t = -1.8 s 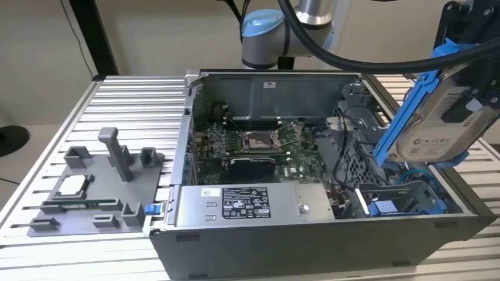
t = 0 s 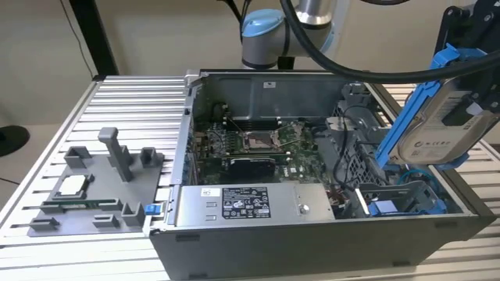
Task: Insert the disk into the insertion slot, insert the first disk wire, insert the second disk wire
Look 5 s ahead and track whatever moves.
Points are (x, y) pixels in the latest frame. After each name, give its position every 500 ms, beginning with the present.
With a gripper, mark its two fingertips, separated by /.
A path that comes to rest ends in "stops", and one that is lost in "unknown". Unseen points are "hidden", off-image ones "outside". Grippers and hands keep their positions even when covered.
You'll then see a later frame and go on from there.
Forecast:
hard disk in blue caddy: (447, 111) (446, 114) (445, 116) (445, 117) (445, 117) (443, 119) (440, 124) (438, 129) (436, 133) stops
gripper: (444, 117)/(444, 117) (442, 120)/(442, 120) (440, 123)/(440, 123) (440, 123)/(440, 123) (440, 123)/(440, 123) (438, 125)/(438, 125) (435, 130)/(435, 130) (432, 135)/(432, 135) (430, 139)/(430, 139) stops

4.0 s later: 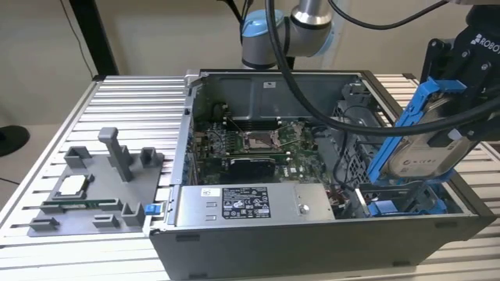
hard disk in blue caddy: (436, 133) (435, 135) (434, 137) (434, 138) (434, 139) (432, 143) (429, 148) (425, 154) (421, 159) (418, 164) (415, 168)
gripper: (430, 139)/(430, 139) (428, 141)/(428, 141) (428, 141)/(428, 141) (428, 142)/(428, 142) (427, 144)/(427, 144) (425, 149)/(425, 149) (423, 153)/(423, 153) (420, 158)/(420, 158) (417, 162)/(417, 162) (413, 167)/(413, 167) (410, 171)/(410, 171)

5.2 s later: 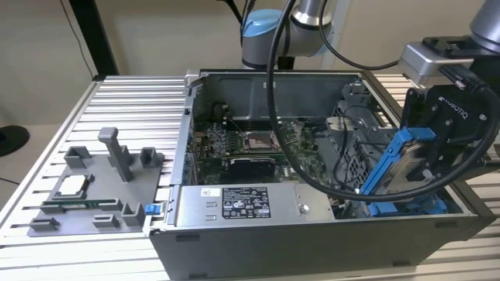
hard disk in blue caddy: (413, 170) (405, 180) (395, 195) (386, 208) stops
gripper: (409, 172)/(409, 172) (399, 148)/(431, 190) (398, 144)/(434, 192) (398, 143)/(434, 192) (403, 135)/(441, 184) (397, 128)/(433, 174) (390, 121)/(423, 163) (388, 120)/(419, 161) (385, 122)/(416, 163) stops

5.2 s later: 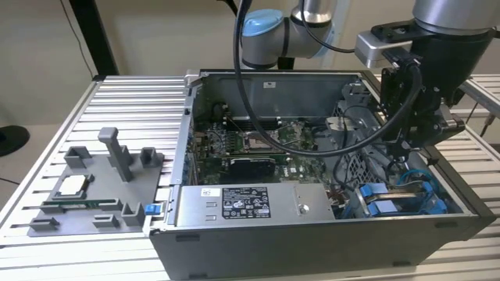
gripper: (382, 121)/(413, 162) (382, 121)/(412, 162) (382, 121)/(412, 162) (382, 121)/(412, 162) (393, 146)/(393, 146) (393, 146)/(393, 146) (393, 146)/(393, 146) (395, 149)/(395, 149) (397, 152)/(397, 152) (400, 155)/(400, 155) (402, 158)/(402, 158)

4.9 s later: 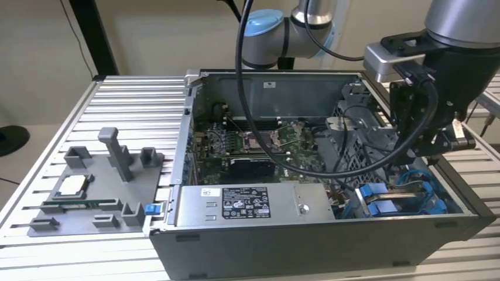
black disk wire: (379, 150) (379, 150) (380, 151) (380, 151) (382, 151) (385, 151) (387, 151) (389, 151) stops
gripper: (402, 158)/(402, 158) (402, 158)/(402, 158) (403, 159)/(403, 159) (405, 159)/(405, 159) (407, 161)/(407, 161) (410, 162)/(410, 162) (412, 164)/(412, 164) (414, 166)/(414, 166) (415, 166)/(415, 166) (417, 168)/(417, 168) (419, 170)/(419, 170)

